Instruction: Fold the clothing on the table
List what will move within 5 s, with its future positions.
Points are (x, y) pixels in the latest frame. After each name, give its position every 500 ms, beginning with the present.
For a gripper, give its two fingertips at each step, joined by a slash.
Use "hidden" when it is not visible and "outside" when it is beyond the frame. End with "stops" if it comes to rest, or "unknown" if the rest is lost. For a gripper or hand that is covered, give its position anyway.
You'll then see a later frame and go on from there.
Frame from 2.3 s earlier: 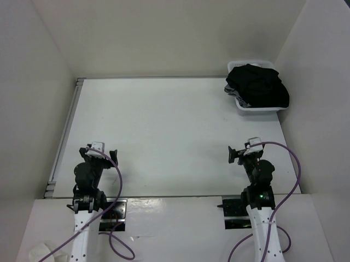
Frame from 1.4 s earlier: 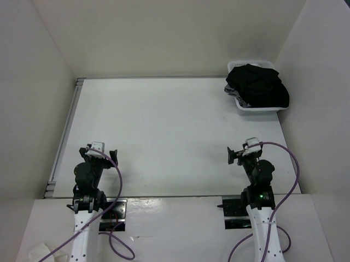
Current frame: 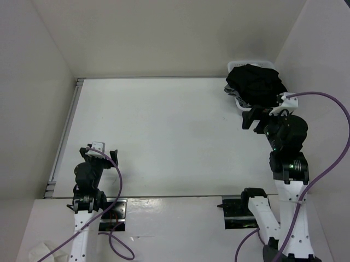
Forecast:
robot's left gripper: (97, 147)/(116, 149) (95, 140)/(115, 143) (41, 88)/(71, 87) (73, 111)/(95, 110) (81, 128)/(101, 127) (82, 130)/(102, 129) (83, 130)/(102, 129) (83, 130)/(102, 129) (85, 132)/(104, 131) stops
robot's right gripper: (244, 111)/(265, 113) (244, 109)/(266, 110) (247, 87)/(269, 87) (254, 107)/(275, 107) (253, 124)/(274, 126) (255, 124)/(275, 126) (255, 124)/(275, 126) (253, 124)/(273, 126) (246, 125)/(265, 125) (243, 113)/(261, 113) (246, 94)/(264, 94)

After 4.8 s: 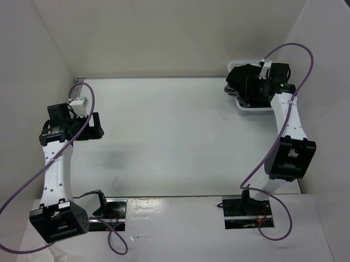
black pleated skirt: (255, 85) (255, 85) (255, 85) (257, 85) (258, 85) (258, 85) (258, 85) (258, 81) (257, 79) (211, 106) (165, 133)
robot's left gripper: (84, 134)/(103, 132) (82, 134)/(102, 132) (80, 134)/(99, 132) (79, 134)/(98, 133) (79, 135)/(99, 133) (80, 135)/(100, 134) (81, 135)/(100, 134) (81, 135)/(100, 134) (76, 134)/(96, 133) (65, 133)/(89, 133) (69, 135)/(92, 135)
robot's right gripper: (246, 96)/(264, 96) (243, 92)/(260, 92) (235, 89)/(250, 88) (232, 94)/(245, 93) (242, 86)/(256, 86) (242, 84)/(255, 84) (242, 91)/(250, 91) (242, 90)/(242, 90) (246, 57)/(246, 57) (191, 91)/(191, 91) (165, 135)/(168, 120)

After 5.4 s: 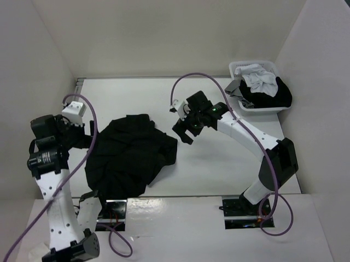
black pleated skirt: (128, 156) (128, 156) (128, 156) (128, 156) (132, 153) (151, 132) stops
robot's left gripper: (80, 131)/(101, 135) (76, 129)/(96, 131) (68, 137)/(91, 138) (68, 143)/(91, 144) (74, 140)/(96, 144) (93, 130)/(110, 137) (91, 129)/(109, 135) (74, 130)/(96, 133) (65, 136)/(88, 139) (64, 139)/(88, 141) (66, 140)/(89, 143)
robot's right gripper: (183, 140)/(193, 126) (182, 140)/(192, 127) (171, 138)/(179, 128) (168, 147)/(172, 140) (171, 139)/(171, 139) (182, 107)/(184, 106) (201, 112)/(214, 106) (184, 151)/(188, 135) (177, 157)/(177, 142) (166, 144)/(166, 144) (152, 110)/(155, 103)

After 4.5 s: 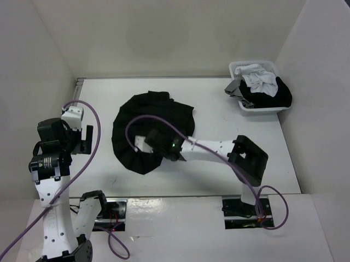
black pleated skirt: (151, 130) (150, 130) (150, 130) (150, 130) (150, 130) (146, 124) (137, 131) (135, 133) (131, 137) stops
robot's left gripper: (64, 139)/(88, 141) (66, 140)/(89, 143) (65, 140)/(89, 143) (64, 141)/(88, 144) (61, 142)/(86, 145) (61, 142)/(85, 145) (69, 140)/(92, 145) (81, 131)/(102, 138) (101, 119)/(115, 125) (110, 117)/(122, 125) (118, 128)/(124, 132)
robot's right gripper: (166, 144)/(166, 144) (152, 110)/(155, 103) (180, 164)/(179, 146) (179, 158)/(179, 141) (172, 150)/(173, 138) (161, 113)/(161, 113) (136, 118)/(136, 118) (131, 118)/(131, 118) (128, 127)/(128, 127) stops

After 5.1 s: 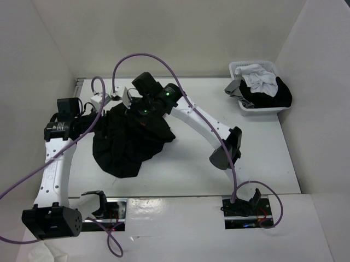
black pleated skirt: (130, 138) (130, 138) (130, 140) (129, 138) (128, 134) (126, 134) (125, 134) (124, 135) (122, 135) stops
robot's left gripper: (119, 127)/(124, 131) (117, 121)/(124, 125) (123, 122)/(123, 122) (119, 113)/(119, 113) (117, 112)/(117, 112) (114, 108)/(114, 108) (113, 107)/(113, 107) (112, 107)/(112, 107) (111, 107)/(111, 107) (109, 108)/(109, 108) (107, 108)/(107, 108)
robot's right gripper: (129, 126)/(129, 126) (128, 128)/(128, 128) (126, 131)/(126, 131) (144, 133)/(151, 117) (185, 114)/(195, 104) (174, 145)/(180, 131) (164, 150)/(169, 134) (157, 152)/(161, 136) (155, 152)/(159, 138) (152, 143)/(157, 131) (151, 141)/(156, 130)

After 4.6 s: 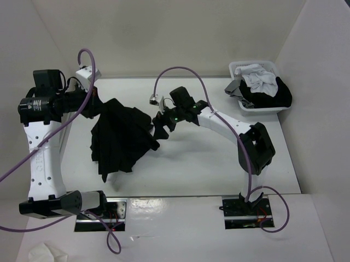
black pleated skirt: (120, 136) (120, 136) (120, 136) (118, 133) (122, 126) (133, 118) (138, 123) (139, 131) (139, 138) stops
robot's left gripper: (108, 108)/(108, 108) (107, 108)/(107, 108) (106, 108)/(106, 108) (105, 108)/(105, 108) (101, 100)/(101, 100) (103, 98)/(103, 98) (104, 103)/(104, 103) (105, 118)/(105, 118) (112, 113)/(112, 113) (112, 107)/(112, 107) (100, 97)/(112, 102)
robot's right gripper: (153, 139)/(158, 127) (151, 141)/(155, 130) (145, 147)/(150, 136) (143, 139)/(143, 139) (149, 110)/(149, 110) (164, 89)/(164, 89) (179, 97)/(179, 97) (187, 109)/(187, 109) (175, 109)/(175, 109) (168, 110)/(168, 110) (164, 95)/(178, 84)

